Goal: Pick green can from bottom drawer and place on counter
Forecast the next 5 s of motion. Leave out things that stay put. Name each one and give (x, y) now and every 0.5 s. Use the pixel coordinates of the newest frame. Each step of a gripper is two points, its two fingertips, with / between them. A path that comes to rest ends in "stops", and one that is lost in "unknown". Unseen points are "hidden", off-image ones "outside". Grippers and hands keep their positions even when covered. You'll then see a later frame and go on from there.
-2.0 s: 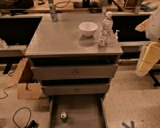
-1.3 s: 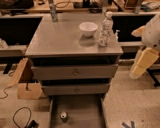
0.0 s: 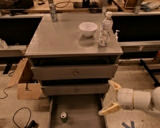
robot gripper: (99, 114)/(108, 81) (97, 115)/(105, 83) (90, 119)/(98, 88) (86, 122)/(93, 95) (84, 126)/(90, 101) (82, 126)/(87, 101) (78, 124)/(80, 101) (76, 123)/(75, 101) (72, 123)/(71, 102) (70, 126)/(69, 104) (67, 127)/(66, 106)

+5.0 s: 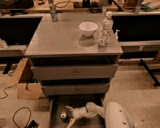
green can: (64, 117) (64, 116) (65, 114) (67, 111) (75, 105) (79, 101) (79, 103) (77, 95) (71, 79) (67, 63) (63, 50)
robot gripper: (67, 127)/(66, 106) (65, 124)/(65, 107) (63, 120)/(64, 108) (63, 115)/(66, 106) (70, 109)/(73, 99) (74, 106)/(78, 95) (72, 109)/(76, 96) (70, 100)/(74, 88) (64, 82)/(70, 72) (58, 65)/(65, 56) (55, 51)/(62, 43)

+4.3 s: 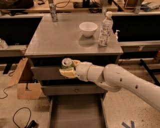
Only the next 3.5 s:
green can: (68, 67) (64, 54) (61, 41) (60, 32) (64, 32) (64, 31) stops
robot gripper: (60, 70)/(66, 61) (56, 56)/(63, 47) (52, 41)/(60, 34) (51, 31)/(60, 25) (56, 31)/(64, 26) (56, 32)/(66, 26) (55, 32)/(67, 26) (55, 32)/(68, 25)

